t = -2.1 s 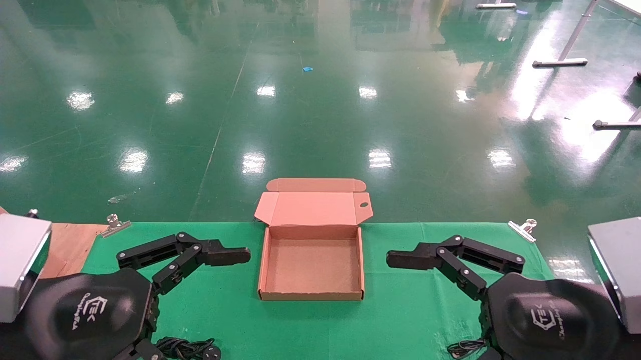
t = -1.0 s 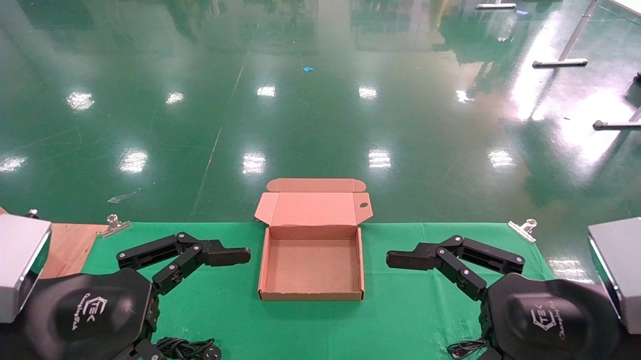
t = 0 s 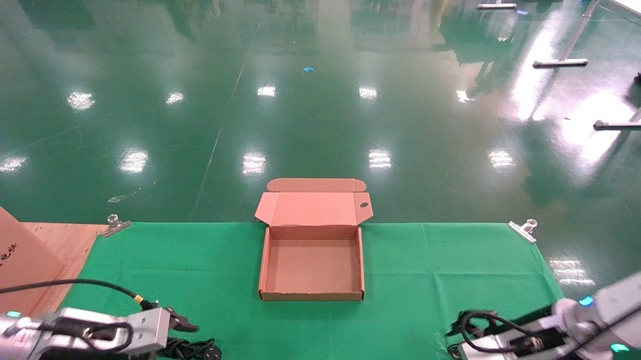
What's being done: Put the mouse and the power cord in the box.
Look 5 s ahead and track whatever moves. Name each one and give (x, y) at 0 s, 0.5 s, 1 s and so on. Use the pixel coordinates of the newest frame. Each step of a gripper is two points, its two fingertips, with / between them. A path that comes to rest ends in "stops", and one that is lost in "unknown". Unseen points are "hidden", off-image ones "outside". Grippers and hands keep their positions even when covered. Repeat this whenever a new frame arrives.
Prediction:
black bundled power cord: (182, 351) (182, 351) (182, 351) (182, 351) (183, 352) (184, 338) (204, 267) (235, 211) (266, 184) (304, 218) (309, 241)
black wired mouse: (529, 358) (529, 358) (529, 358) (529, 358) (530, 359) (521, 347) (456, 265) (407, 209) (392, 199) (413, 210) (422, 231)
robot's left gripper: outside/(199, 333) outside/(182, 329) outside/(177, 323) outside/(174, 328) outside/(170, 343) (167, 341)/(169, 333) (185, 267)/(187, 260) (226, 173)/(227, 168) (250, 166)/(251, 162) (295, 203)/(295, 200) (301, 236)/(301, 233)
robot's right gripper: outside/(452, 347) outside/(468, 325) outside/(466, 323) outside/(468, 329) outside/(476, 344) (478, 339)/(476, 334) (443, 254)/(442, 251) (395, 176)/(393, 173) (381, 173)/(380, 170) (409, 192)/(408, 189) (427, 217)/(425, 214)

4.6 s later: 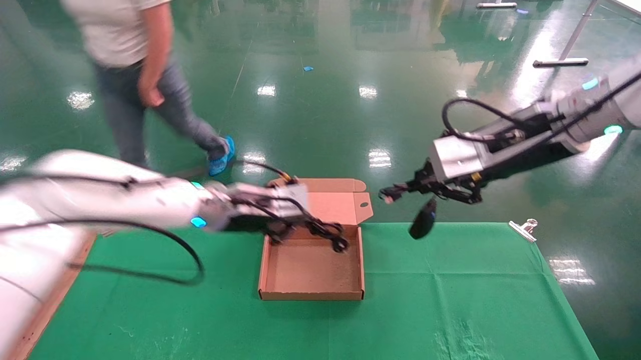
black bundled power cord: (311, 228) (308, 245) (305, 259) stops
black wired mouse: (419, 213) (423, 236) (423, 250) (390, 236) (341, 234) (340, 243) (338, 264) stops
robot's left gripper: (300, 213)/(300, 210) (300, 238)/(300, 235) (302, 246)/(302, 241) (278, 236)/(277, 220) (213, 250)/(209, 218) (179, 255)/(173, 217) (177, 255)/(171, 217) (178, 255)/(171, 217) (195, 255)/(186, 216) (223, 257)/(212, 215) (241, 269)/(229, 219)
robot's right gripper: (415, 197)/(414, 194) (426, 221)/(425, 219) (419, 228)/(418, 225) (376, 220)/(375, 217) (331, 219)/(330, 216) (320, 231)/(320, 229) (313, 258)/(313, 255) (315, 260)/(313, 251) (313, 282)/(311, 257) (306, 308)/(312, 266) (316, 314)/(328, 263)

